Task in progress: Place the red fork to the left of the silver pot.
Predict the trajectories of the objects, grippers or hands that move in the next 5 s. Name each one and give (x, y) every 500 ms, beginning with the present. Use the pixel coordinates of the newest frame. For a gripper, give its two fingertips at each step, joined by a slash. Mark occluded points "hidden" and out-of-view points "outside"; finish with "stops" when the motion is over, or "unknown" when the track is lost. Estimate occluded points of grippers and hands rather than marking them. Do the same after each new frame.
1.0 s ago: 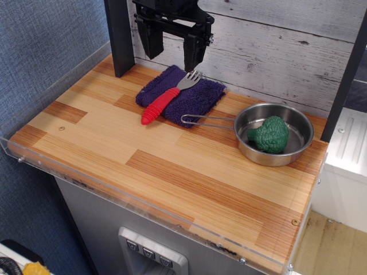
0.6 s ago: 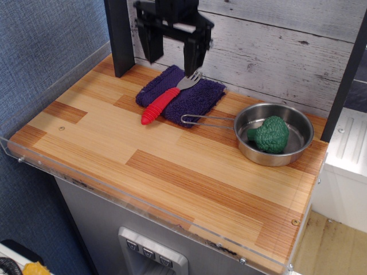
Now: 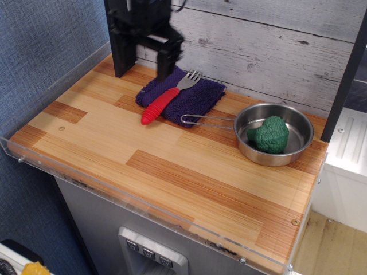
red-handled fork: (170, 97) (170, 97) (170, 97) (169, 97) (170, 89) (170, 78) (179, 89) (202, 131) (225, 173) (194, 170) (183, 180)
green toy broccoli: (270, 135) (270, 135) (270, 135) (270, 135) (270, 135) (270, 135) (271, 134) (272, 133) (273, 131) (274, 131) (277, 128)
black gripper: (126, 67)/(163, 79) (136, 88)/(167, 102) (140, 98)/(169, 110) (141, 104)/(165, 113) (143, 98)/(164, 106) (146, 89)/(164, 97) (156, 100)/(174, 109) (178, 142)/(198, 151) (200, 183)/(222, 194) (170, 185)/(193, 194) (158, 195)/(182, 203)

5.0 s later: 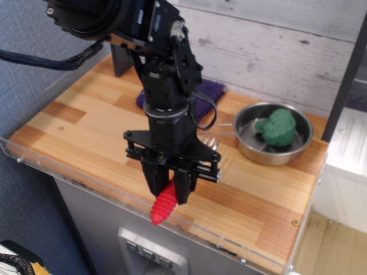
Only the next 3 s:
red-handled fork: (183, 180) (186, 172) (189, 163) (192, 155) stops
green toy broccoli: (277, 128) (276, 130) (275, 133) (274, 136) (270, 137) stops
black gripper: (158, 195)/(182, 203) (161, 181)/(189, 192) (164, 168)/(195, 181) (167, 154)/(202, 170) (161, 125)/(200, 145) (159, 112)/(201, 134) (161, 116)/(202, 136)

